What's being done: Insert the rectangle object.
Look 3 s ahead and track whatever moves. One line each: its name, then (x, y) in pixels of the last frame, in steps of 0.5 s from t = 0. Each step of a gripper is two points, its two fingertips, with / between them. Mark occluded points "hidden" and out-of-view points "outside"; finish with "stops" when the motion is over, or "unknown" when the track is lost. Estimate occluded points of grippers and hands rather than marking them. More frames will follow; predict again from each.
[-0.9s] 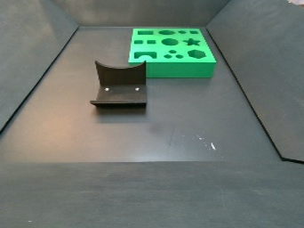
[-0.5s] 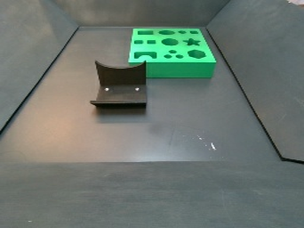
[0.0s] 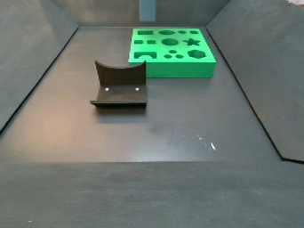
blue rectangular block: (147, 2) (148, 15) (147, 15) (146, 15) (146, 15) (148, 20) (151, 26)
robot gripper: outside (138, 11)/(158, 11) (137, 11)/(157, 11) (137, 11)/(156, 11) (136, 10)/(156, 11) (139, 15)/(158, 16) (142, 20)/(161, 20)

